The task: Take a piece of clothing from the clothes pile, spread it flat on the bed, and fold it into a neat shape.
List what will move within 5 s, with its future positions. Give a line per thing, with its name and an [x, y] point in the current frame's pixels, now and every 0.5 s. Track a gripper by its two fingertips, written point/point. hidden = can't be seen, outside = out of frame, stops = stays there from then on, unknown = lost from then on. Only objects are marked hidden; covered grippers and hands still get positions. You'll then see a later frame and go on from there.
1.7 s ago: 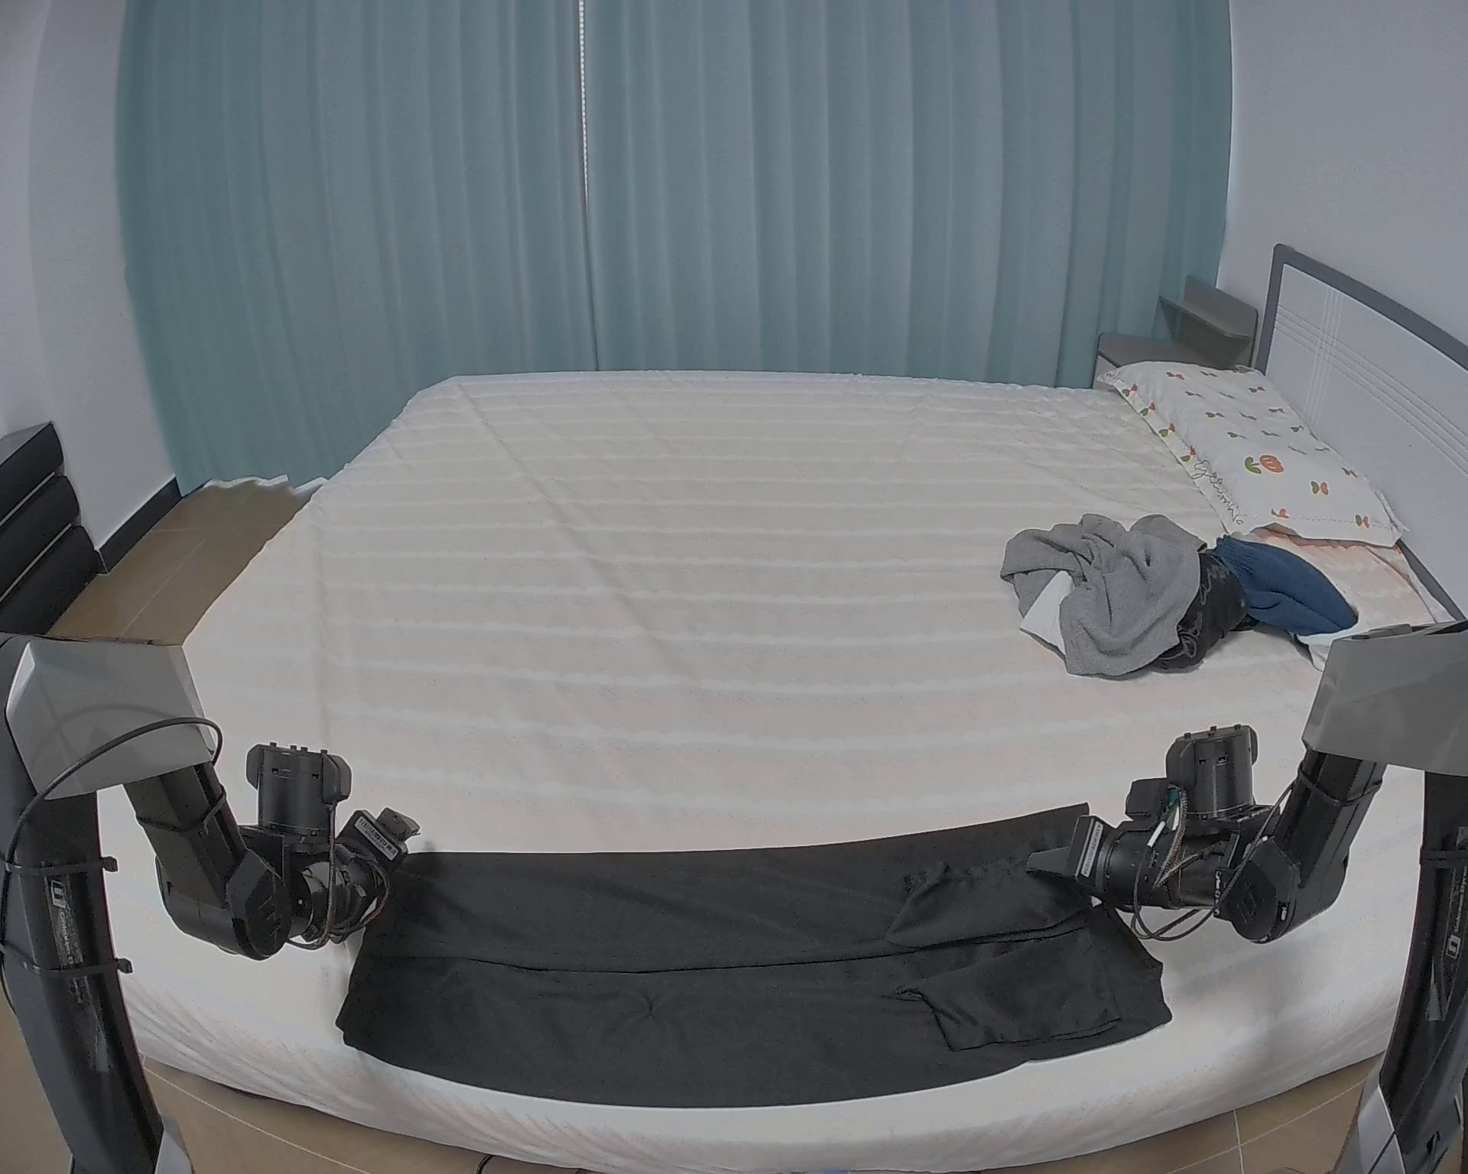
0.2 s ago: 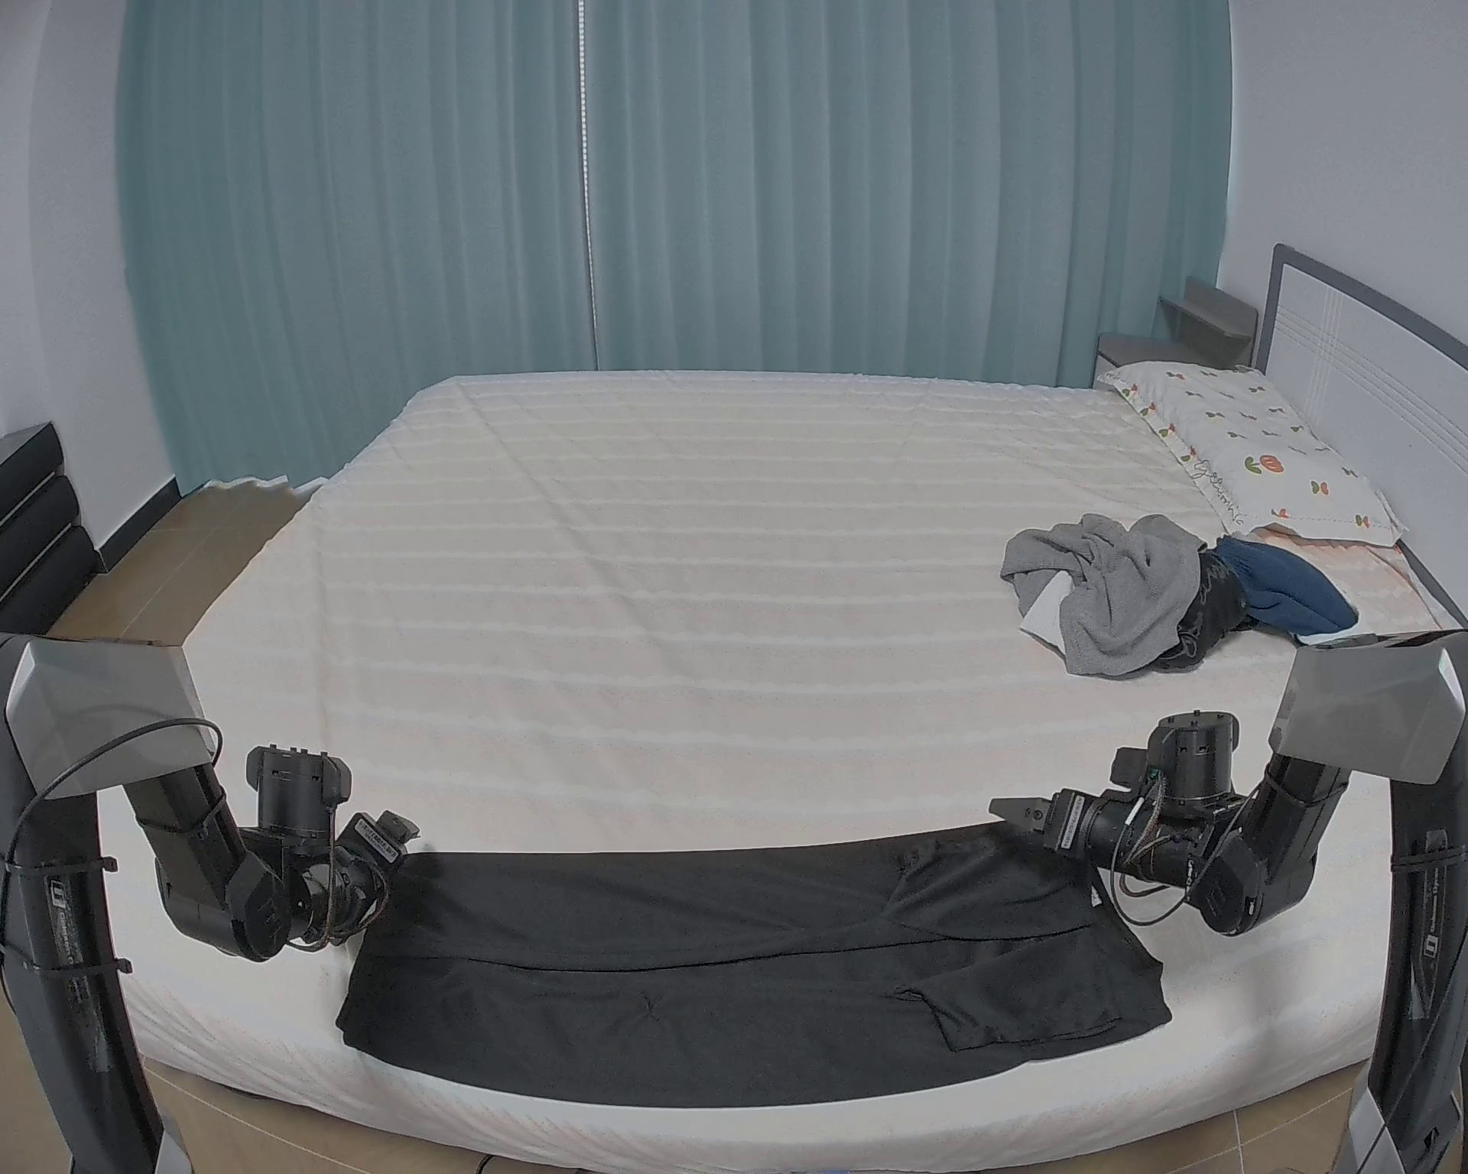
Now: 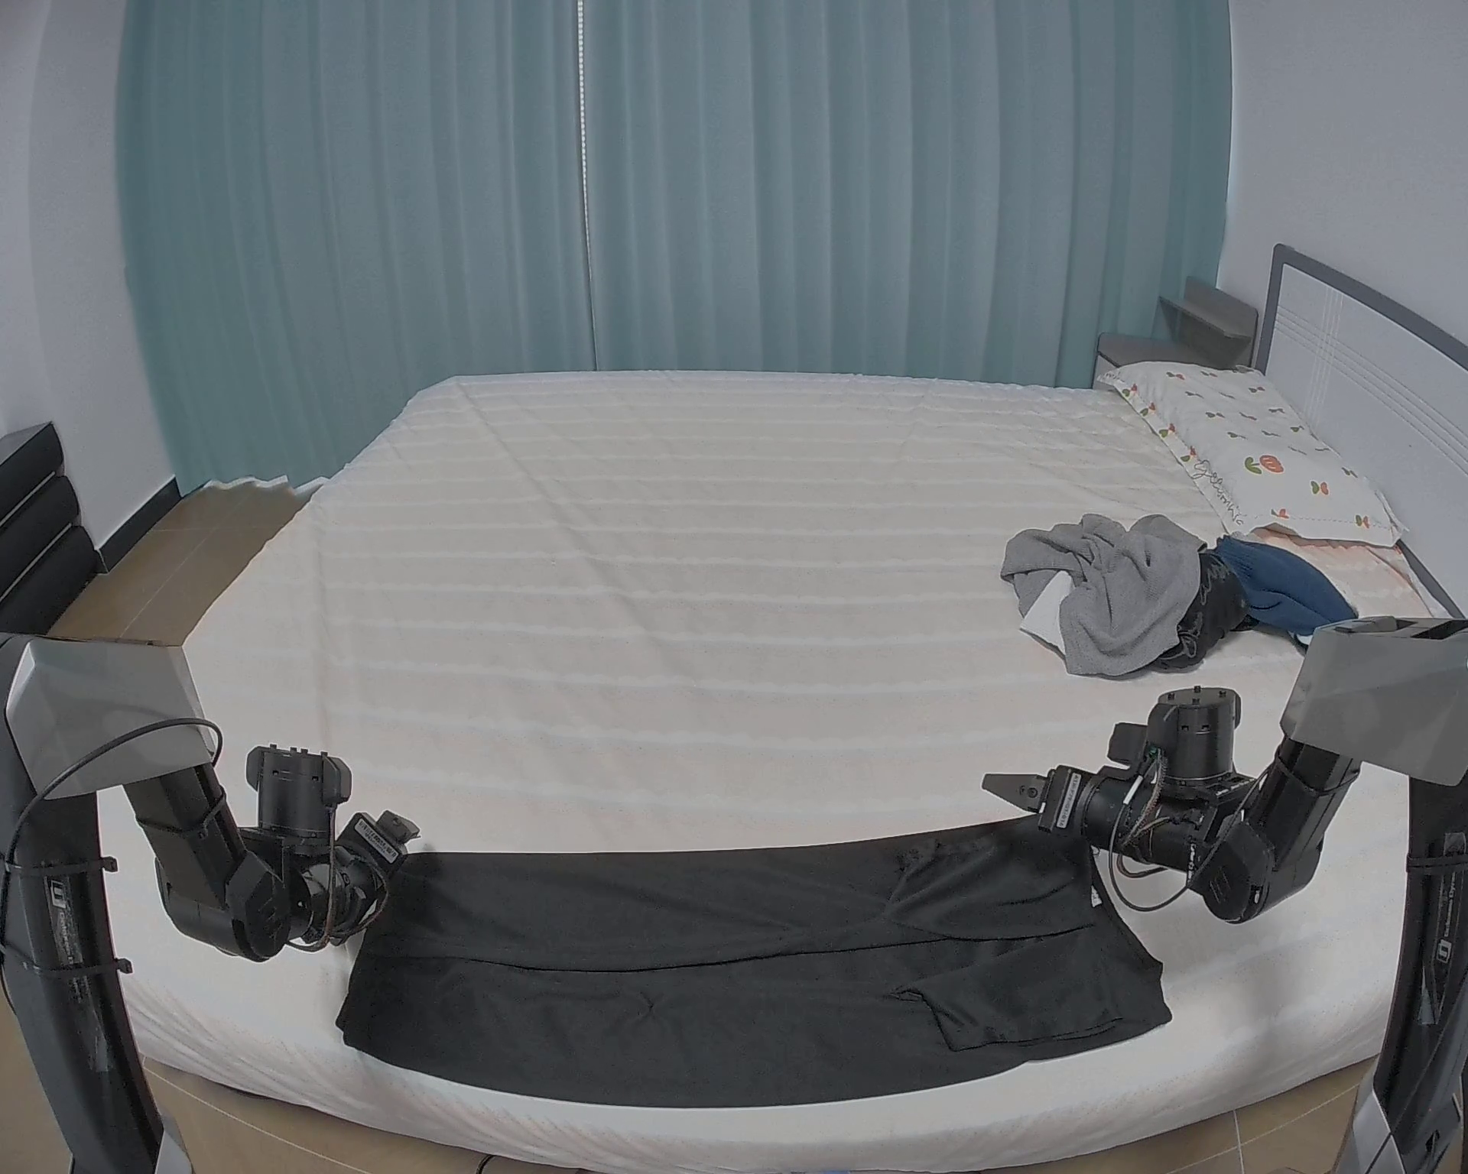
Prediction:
black trousers: [762, 963] [762, 963] [762, 963] [762, 963] [762, 963] [762, 963] [750, 936] [744, 922] stops
robot's right gripper: [984, 772]/[1056, 791] [899, 804]/[982, 807] [906, 821]/[939, 820] [902, 808]/[907, 808] [864, 795]/[920, 792] [931, 727]/[1003, 772] [1037, 836]/[1091, 908] [1046, 887]/[1103, 953] [1050, 930]/[1078, 954] [1073, 963]/[1088, 973] [1085, 884]/[1138, 944]

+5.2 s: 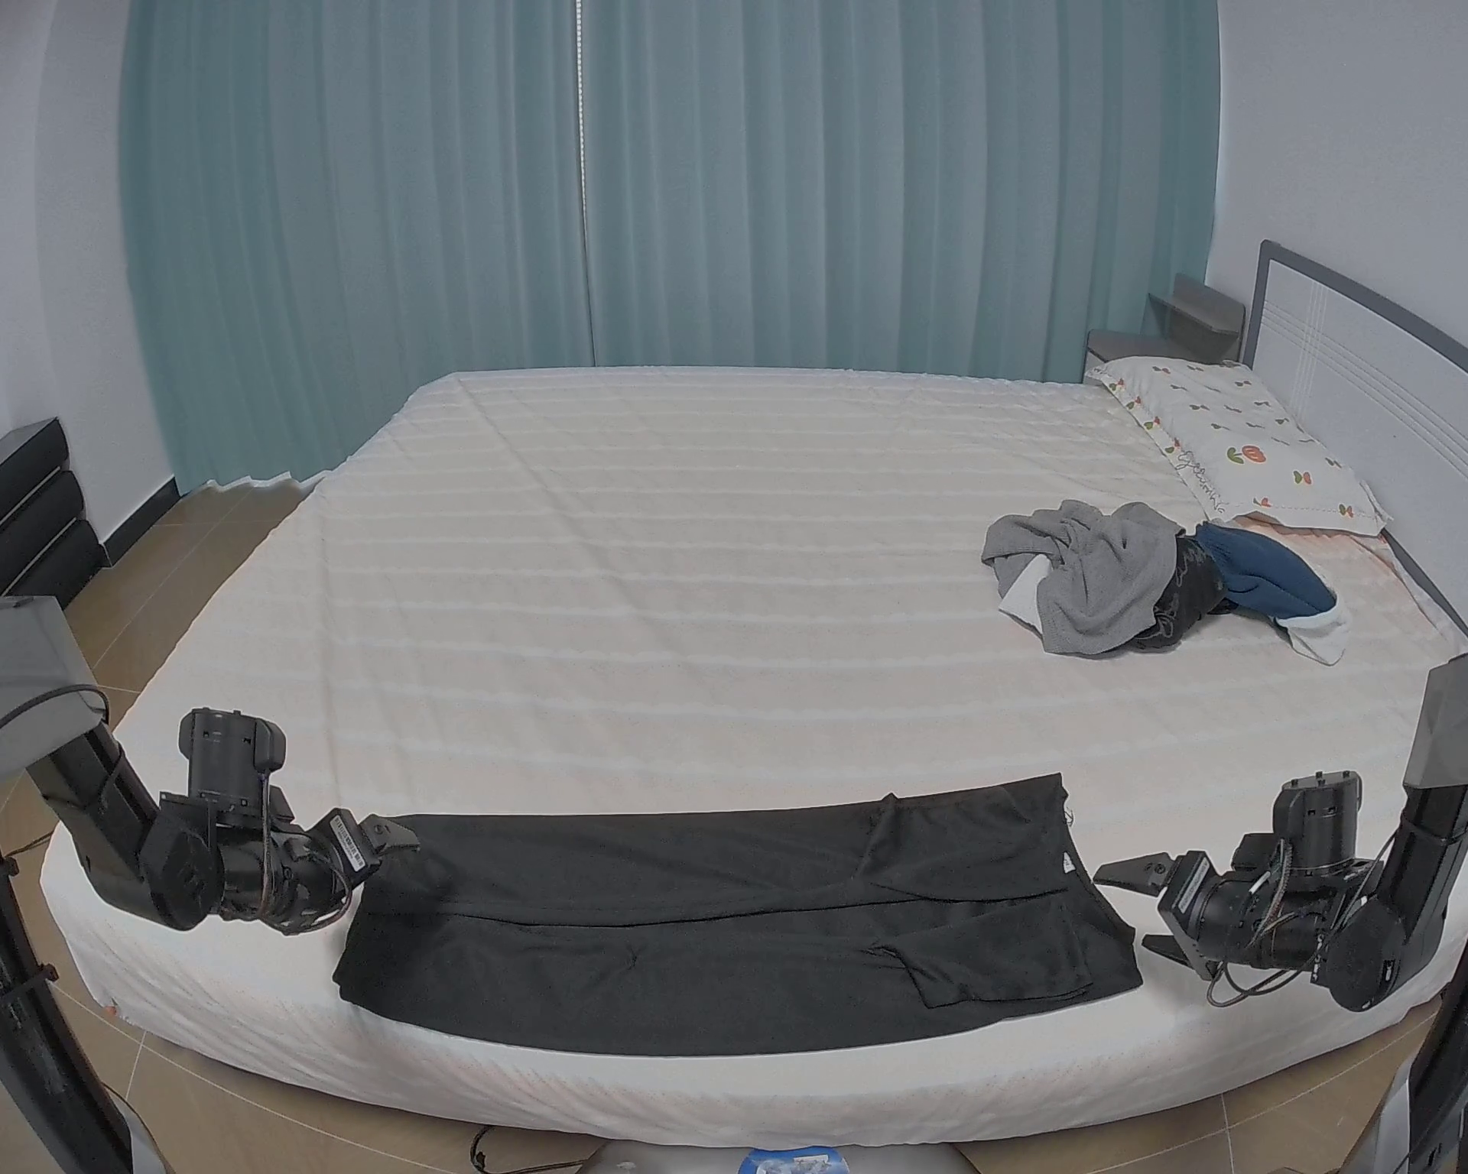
black trousers: [743, 919] [743, 919] [743, 919] [743, 919] [743, 909] [743, 895] stops
robot's left gripper: [339, 896]/[413, 841] [356, 856]/[437, 828] [367, 892]/[451, 874] [391, 898]/[433, 890] [406, 890]/[414, 888] [404, 868]/[412, 866] [412, 852]/[420, 849] [406, 849]/[423, 842] [398, 871]/[470, 847] [416, 847]/[424, 845] [423, 837]/[430, 835]
robot's right gripper: [1107, 861]/[1151, 926] [1126, 844]/[1162, 913] [1120, 854]/[1156, 922] [1120, 855]/[1156, 923] [1135, 841]/[1167, 911] stops

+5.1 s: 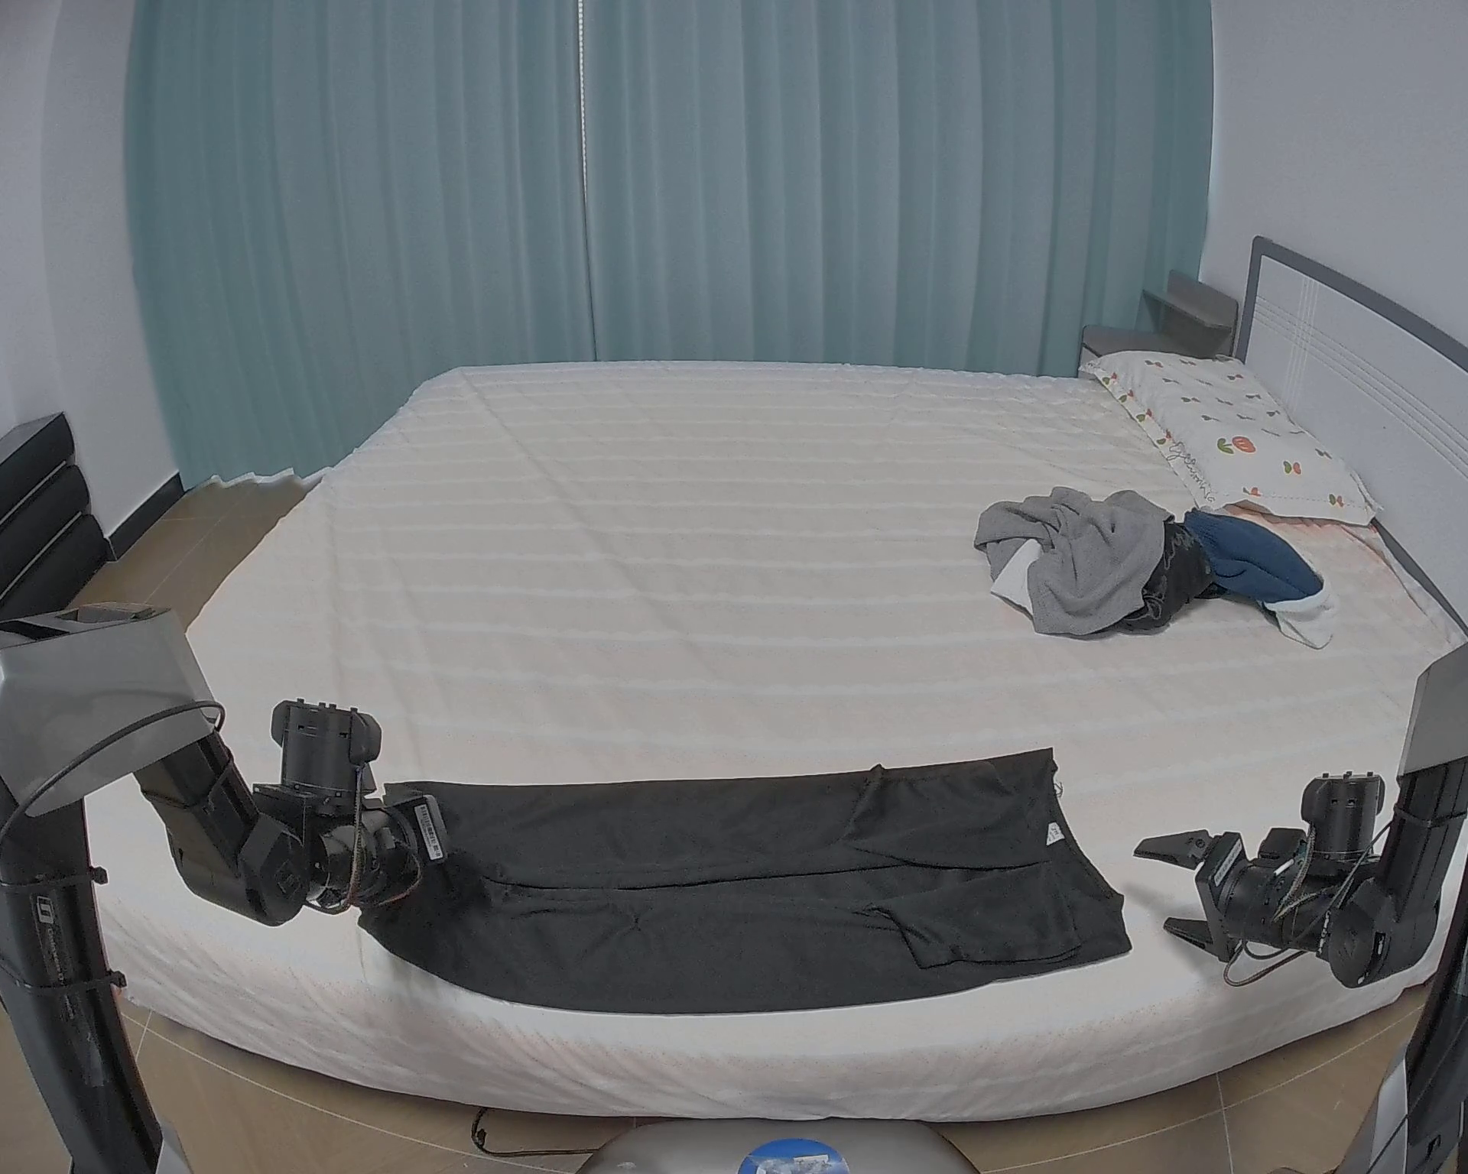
black trousers: [748, 887] [734, 887] [685, 887] [623, 887] [562, 885] [533, 892] [537, 901] [539, 901] [581, 902] [680, 905] [795, 908]
robot's left gripper: [427, 837]/[435, 834] [447, 825]/[455, 823] [489, 820]/[498, 818] [542, 811]/[552, 810] [615, 792]/[625, 791] [603, 811]/[702, 791] [540, 828]/[637, 771] [457, 834]/[525, 760] [429, 837]/[483, 755] [432, 848]/[481, 763] [436, 859]/[486, 775]
robot's right gripper: [1144, 840]/[1171, 912] [1147, 835]/[1172, 910] [1149, 821]/[1170, 901] [1142, 821]/[1164, 896] [1137, 837]/[1159, 911] [1136, 839]/[1159, 913] [1136, 840]/[1159, 914] [1135, 841]/[1159, 914] [1109, 844]/[1146, 910] [1006, 864]/[1081, 904] [894, 839]/[997, 856]

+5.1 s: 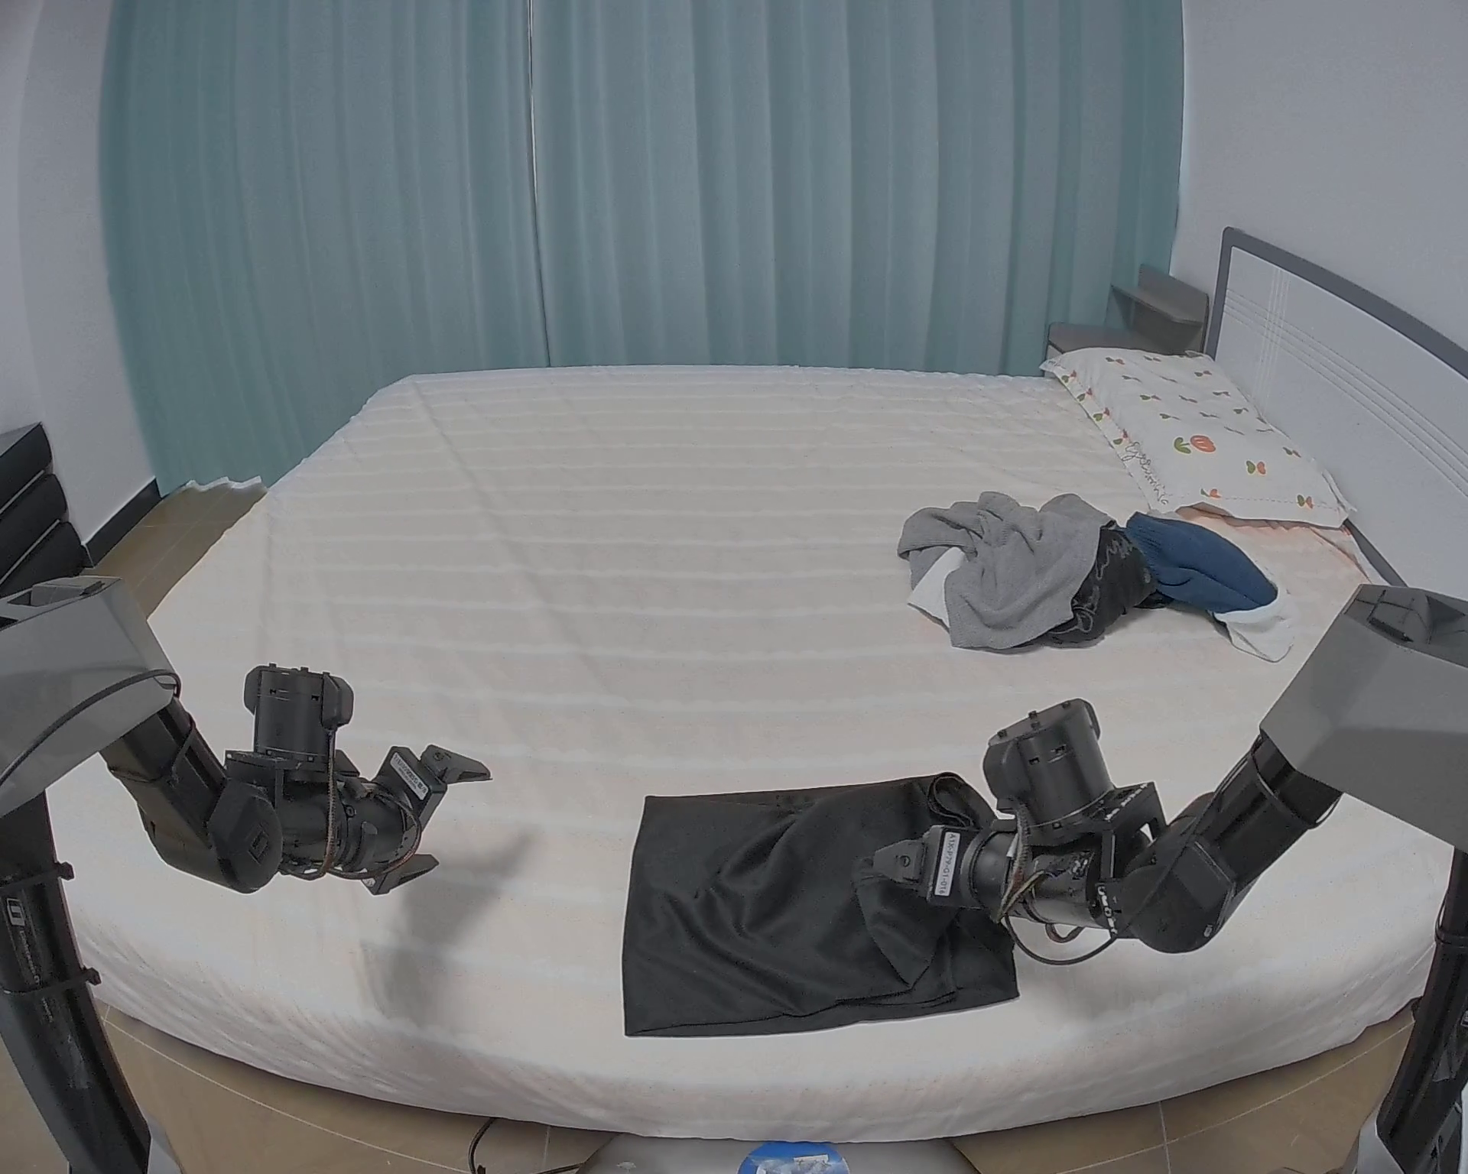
black trousers: [819, 908] [844, 924] [844, 924] [846, 924] [848, 924] [849, 924] [852, 924] [850, 925] [817, 928] [771, 936] [771, 936]
robot's left gripper: [436, 860]/[487, 777] [438, 862]/[489, 780] [437, 862]/[489, 780] [437, 861]/[488, 779] [437, 862]/[488, 779] [437, 862]/[488, 779] [437, 861]/[488, 779] [455, 868]/[508, 784] [491, 875]/[552, 792] [532, 855]/[601, 778] [558, 863]/[637, 800]
robot's right gripper: [883, 847]/[990, 860] [875, 873]/[987, 865] [926, 901]/[1035, 889] [1035, 963]/[1140, 948] [1046, 934]/[1137, 940] [1023, 920]/[1080, 938] [1064, 968]/[1071, 970] [1025, 869]/[1094, 910] [988, 787]/[1054, 837] [922, 775]/[992, 821] [917, 776]/[983, 827]

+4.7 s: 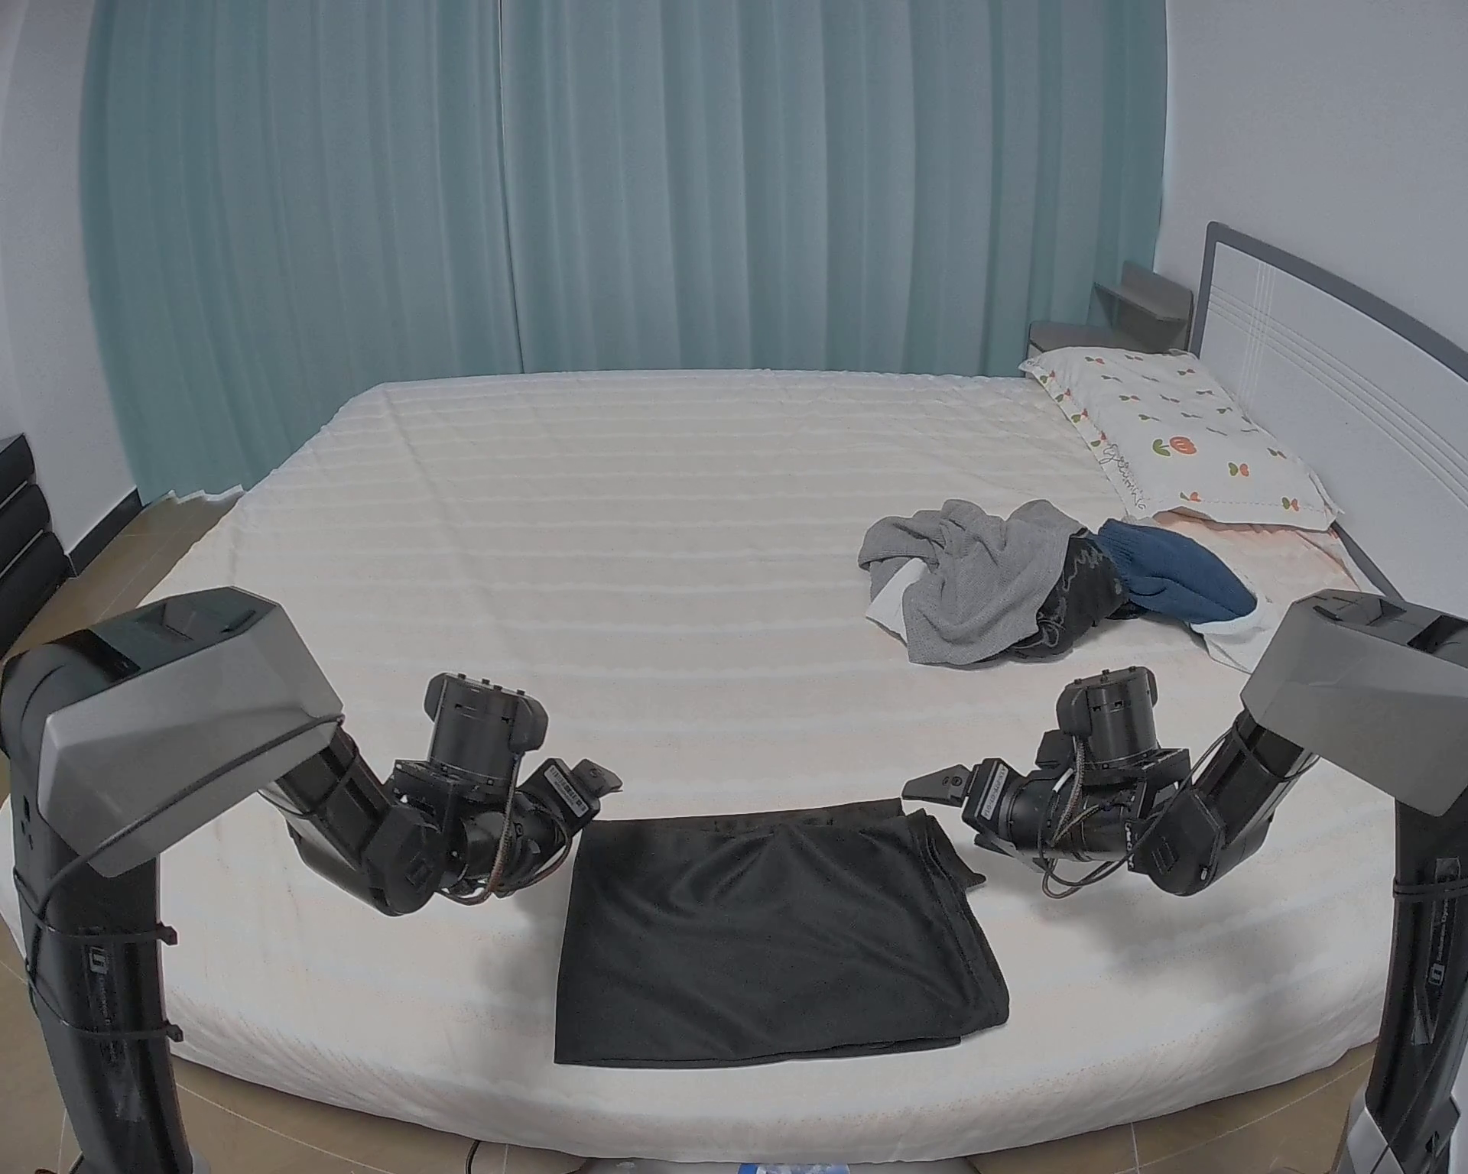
robot's left gripper: [539, 857]/[615, 789] [559, 865]/[639, 803] [565, 864]/[636, 812] [580, 840]/[585, 835] [577, 839]/[582, 835] [571, 843]/[576, 839] [551, 858]/[588, 826] [511, 867]/[577, 790] [498, 871]/[557, 789] stops
robot's right gripper: [912, 774]/[980, 824] [915, 778]/[981, 831] [917, 778]/[982, 833] [905, 766]/[970, 820] [922, 799]/[929, 804] [948, 787]/[952, 790] [936, 766]/[979, 803] [955, 840]/[1016, 896] [954, 934]/[1021, 974] [1007, 979]/[1011, 981] [1019, 1001]/[1024, 1002]

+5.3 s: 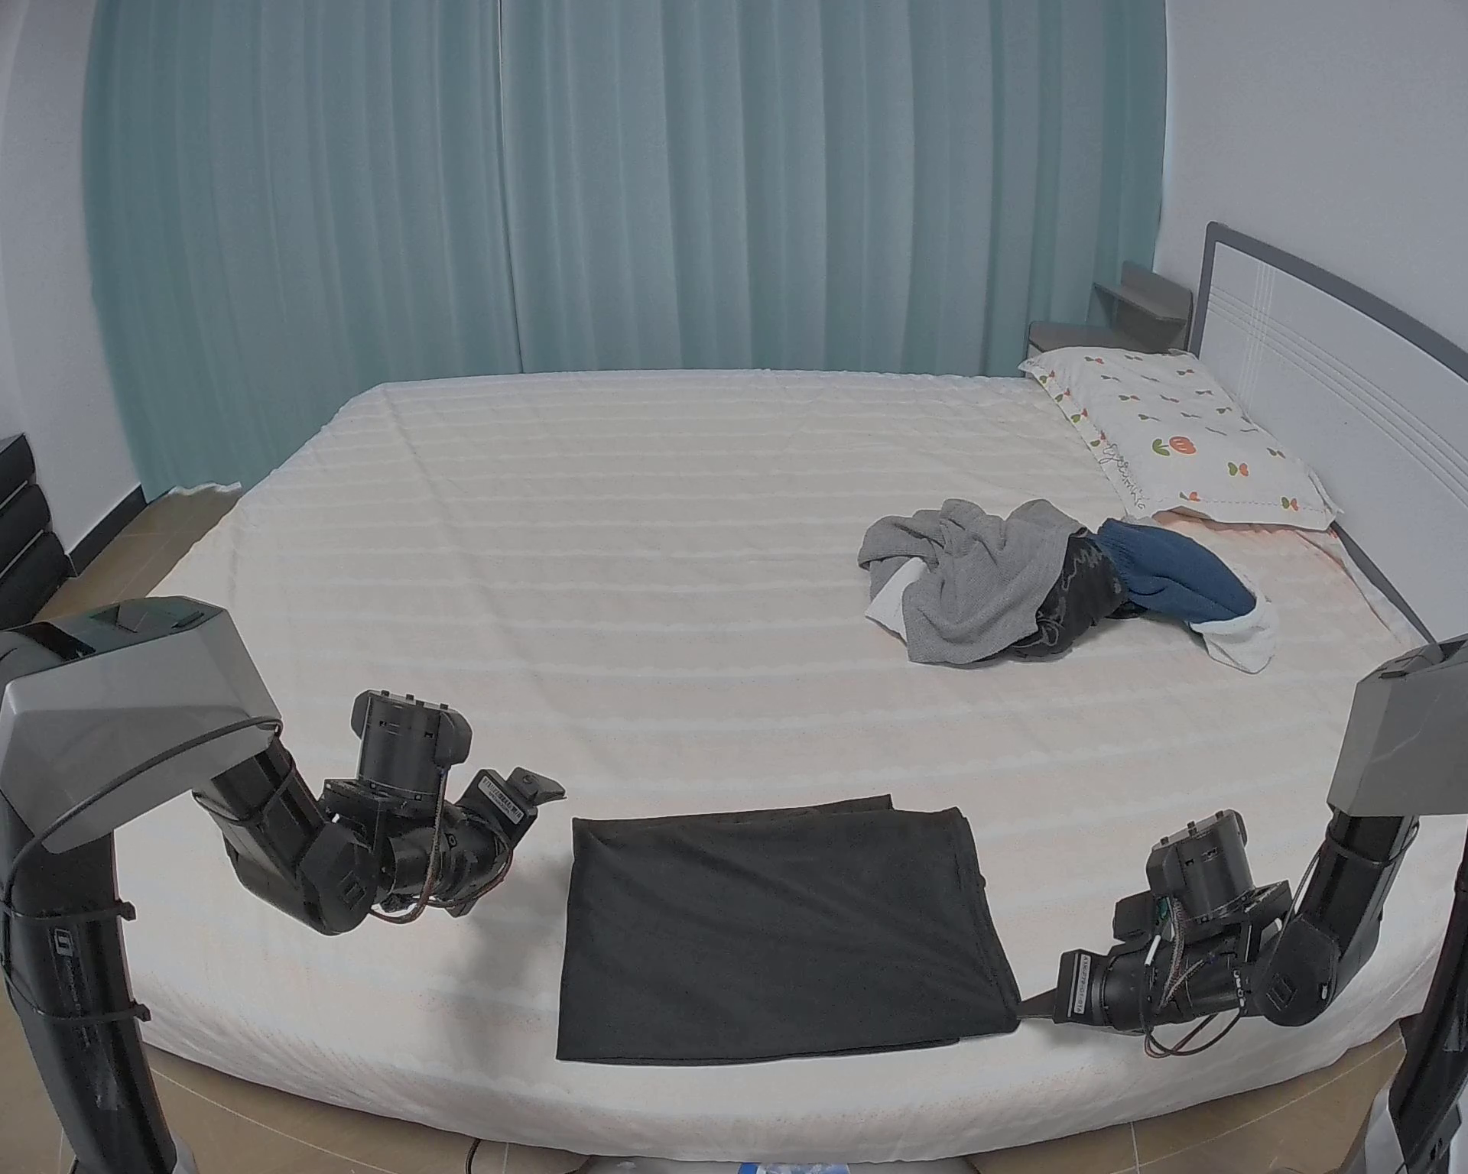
robot's left gripper: [498, 875]/[558, 794] [502, 874]/[562, 793] [500, 874]/[561, 794] [504, 877]/[565, 797] [504, 877]/[565, 797] [504, 877]/[566, 798] [504, 878]/[565, 799] [504, 877]/[566, 798] [504, 878]/[566, 799] [504, 878]/[565, 799] [517, 891]/[590, 822]
robot's right gripper: [1020, 999]/[1026, 1000] [965, 861]/[1036, 901] [932, 770]/[995, 823] [944, 787]/[967, 808] [973, 775]/[976, 779] [936, 762]/[990, 813] [946, 796]/[952, 802] [964, 785]/[968, 788] [971, 780]/[974, 783] [968, 776]/[983, 792] [970, 748]/[1021, 811]

